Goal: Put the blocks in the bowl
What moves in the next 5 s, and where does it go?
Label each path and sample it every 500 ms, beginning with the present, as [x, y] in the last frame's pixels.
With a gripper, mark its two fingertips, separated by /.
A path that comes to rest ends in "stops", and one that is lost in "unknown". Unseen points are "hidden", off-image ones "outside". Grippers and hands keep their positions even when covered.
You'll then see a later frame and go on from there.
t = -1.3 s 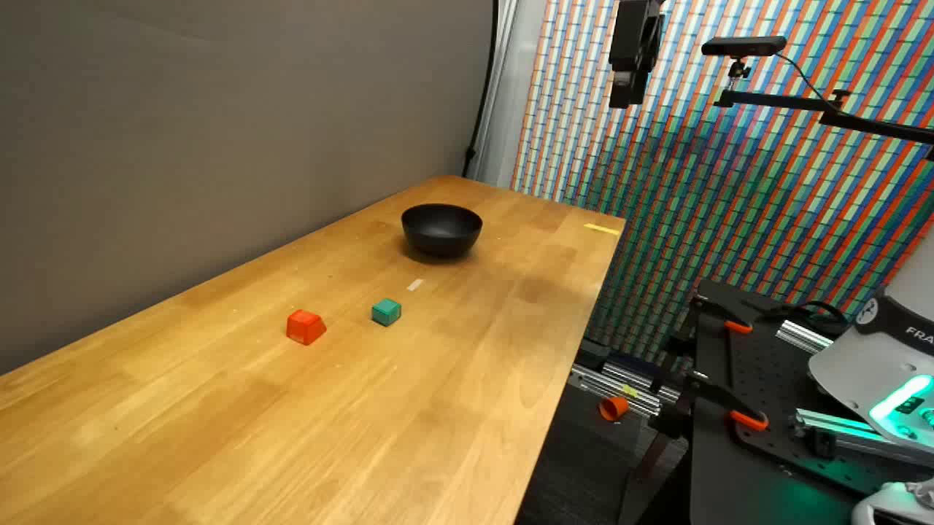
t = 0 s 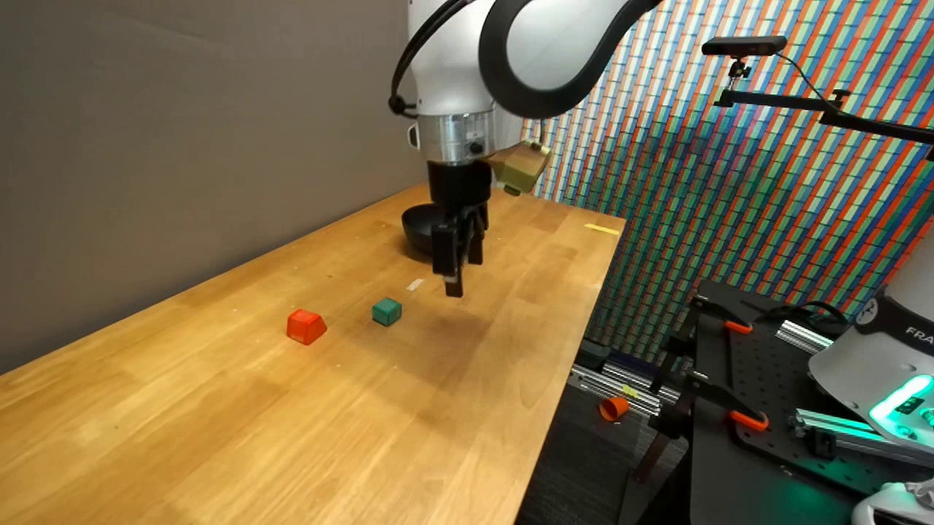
green block: [387, 312] hidden [387, 312] [386, 303] [405, 223] [432, 191] [436, 206] [440, 221] [444, 235] stops
gripper: [472, 265]/[454, 295] [420, 301]/[399, 338] [397, 293]/[377, 327] [393, 300]/[382, 315] [411, 213]/[398, 225] [441, 187]/[426, 198] [448, 201]/[416, 223] [383, 253]/[343, 280] [357, 309]/[321, 346] [347, 330]/[315, 370] [334, 324]/[308, 358]

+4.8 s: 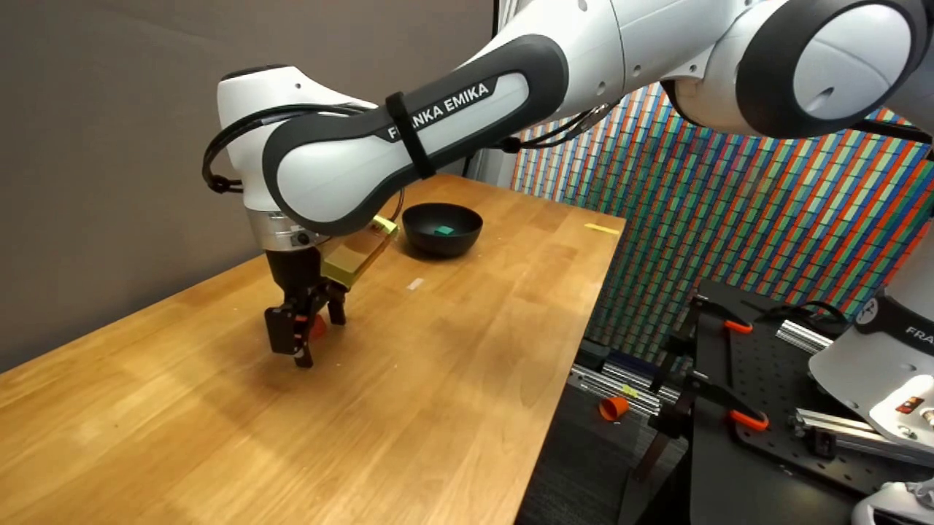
red block: [305, 327] [305, 327] [302, 328] [300, 329] [304, 320] [327, 255] [370, 199] [412, 193] [426, 214] [430, 230] [430, 230]
gripper: [338, 324]/[308, 363] [327, 326]/[312, 346] [327, 319]/[305, 350] [318, 321]/[295, 355] [317, 317]/[303, 337] [336, 258]/[323, 275] [380, 187]/[365, 200] [430, 192]/[414, 203] [443, 188]/[414, 206] [442, 143]/[404, 162] [449, 96]/[405, 109]

